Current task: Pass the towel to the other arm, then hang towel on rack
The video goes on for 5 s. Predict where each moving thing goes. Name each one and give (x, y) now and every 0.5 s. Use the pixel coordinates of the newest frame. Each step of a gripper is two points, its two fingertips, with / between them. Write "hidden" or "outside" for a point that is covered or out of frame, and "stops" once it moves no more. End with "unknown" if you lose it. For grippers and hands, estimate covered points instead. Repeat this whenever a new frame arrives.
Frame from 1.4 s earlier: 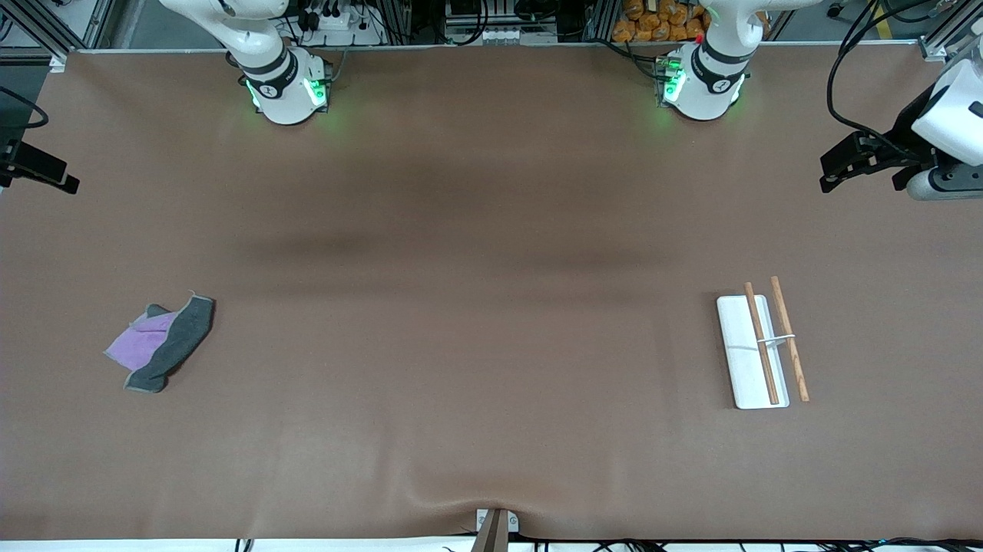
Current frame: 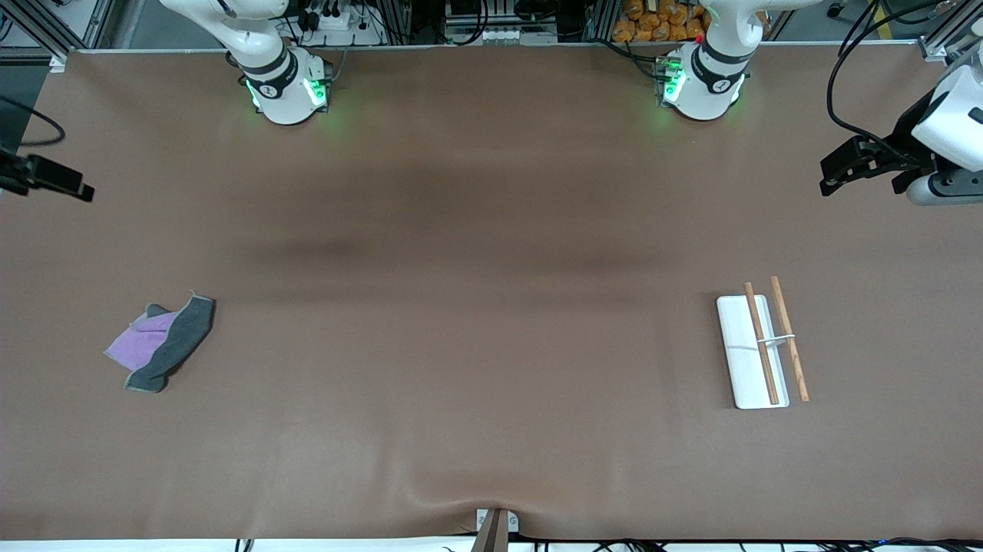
purple and grey towel: (163, 342) (163, 342) (163, 342) (163, 342) (163, 342) (162, 343) (161, 345) (160, 347) (181, 343) (237, 331) (328, 315)
robot's left gripper: (825, 191)/(891, 188) (822, 200)/(887, 198) (799, 241)/(860, 240) (719, 282)/(774, 278) (673, 295)/(724, 290) (665, 298)/(716, 293) (659, 298)/(709, 292) (641, 298)/(688, 282) (607, 299)/(649, 273) (588, 296)/(623, 262) (572, 299)/(597, 258)
robot's right gripper: (30, 189)/(90, 195) (52, 245)/(105, 253) (69, 297)/(112, 307) (84, 329)/(129, 329) (95, 330)/(136, 325) (116, 328)/(152, 326) (143, 325)/(156, 325) (144, 325)/(146, 325) (139, 322)/(141, 321) (219, 315)/(221, 315) (311, 303)/(314, 303)

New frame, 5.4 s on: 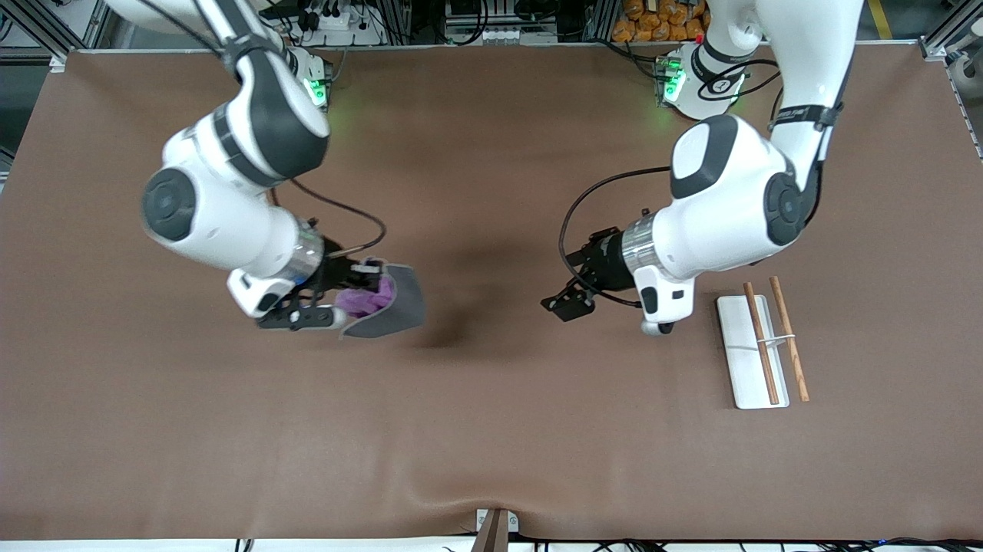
purple and grey towel: (384, 301) (417, 298) (439, 297) (444, 297) (444, 299) (453, 303) (570, 302) (705, 310) (744, 327) (770, 344) (783, 349)
robot's left gripper: (544, 306)/(566, 263) (503, 313)/(523, 273) (476, 315)/(493, 274) (466, 319)/(477, 288) (461, 308)/(465, 297) (480, 315)/(481, 313) (592, 325)/(593, 323) (734, 333)/(736, 332) (790, 349)/(792, 348) (805, 367)/(807, 366) (812, 370)/(814, 370)
robot's right gripper: (376, 287)/(378, 286) (413, 280)/(416, 280) (439, 277)/(442, 278) (442, 277)/(444, 277) (442, 277)/(444, 277) (435, 278)/(448, 279) (381, 285)/(427, 290) (301, 287)/(353, 286) (228, 274)/(283, 268) (102, 211)/(166, 209) (36, 184)/(102, 186)

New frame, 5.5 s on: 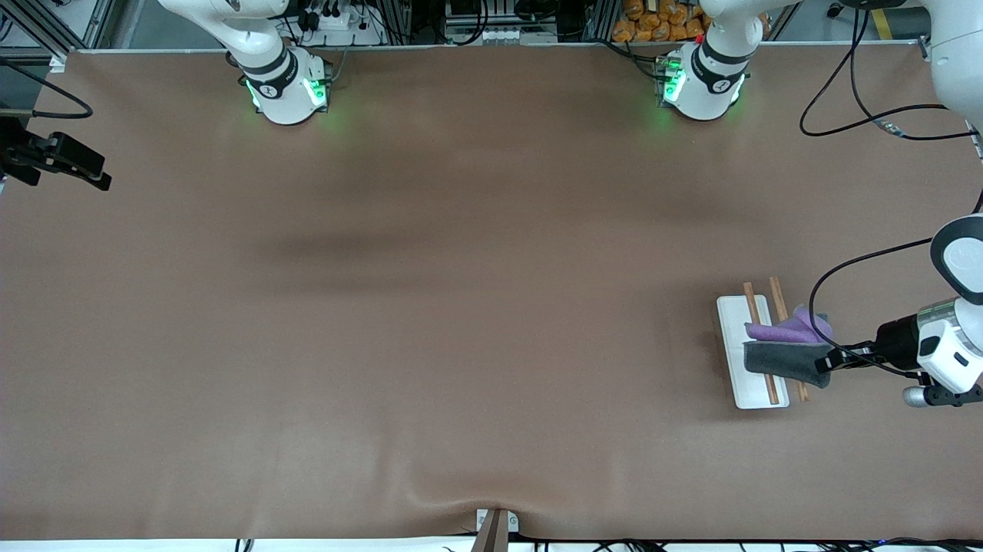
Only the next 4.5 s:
purple and grey towel: (789, 348) (784, 346) (779, 343) (775, 341) stops
robot's left gripper: (820, 368)/(822, 368) (809, 364)/(811, 364) (804, 367)/(819, 365) (814, 359)/(854, 360) (799, 334)/(849, 334) (822, 310)/(881, 314) (818, 279)/(882, 286) (824, 248)/(891, 249) (834, 216)/(902, 213) (842, 186)/(906, 182)
robot's right gripper: (41, 180)/(107, 185) (30, 180)/(96, 185) (26, 169)/(90, 171) (16, 167)/(81, 169) (7, 164)/(73, 168) (12, 165)/(77, 169) stops

